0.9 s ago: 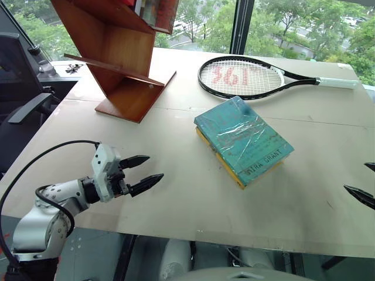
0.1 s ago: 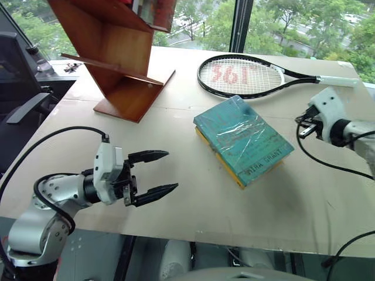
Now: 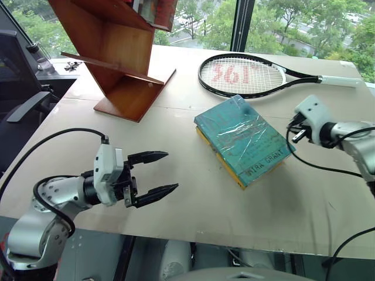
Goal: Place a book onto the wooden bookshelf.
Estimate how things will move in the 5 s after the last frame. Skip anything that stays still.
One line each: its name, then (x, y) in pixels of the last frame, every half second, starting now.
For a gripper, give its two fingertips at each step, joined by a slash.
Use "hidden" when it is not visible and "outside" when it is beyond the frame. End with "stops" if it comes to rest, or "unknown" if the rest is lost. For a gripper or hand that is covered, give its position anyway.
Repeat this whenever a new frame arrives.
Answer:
teal Mira Grant book: (243, 139) (226, 141) (226, 141) (226, 141) (225, 141) (201, 89) (169, 38) (113, 54) (105, 59) stops
left gripper: (169, 153)/(179, 184) (160, 159)/(175, 184) (164, 153)/(177, 156) (196, 150)/(205, 143) (206, 149)/(211, 141) (179, 111)/(183, 105) (135, 55)/(139, 50) (105, 62)/(107, 52) (86, 77)/(75, 52) (120, 100)/(113, 70) (155, 124)/(151, 88)
right gripper: (288, 127)/(293, 141) (254, 131)/(262, 149) (309, 137)/(297, 159) (320, 152)/(303, 181) (321, 157)/(301, 188) (305, 140)/(287, 170) (289, 123)/(273, 152) (287, 124)/(270, 152) (286, 125)/(271, 154) (290, 126)/(273, 155) (295, 128)/(276, 157)

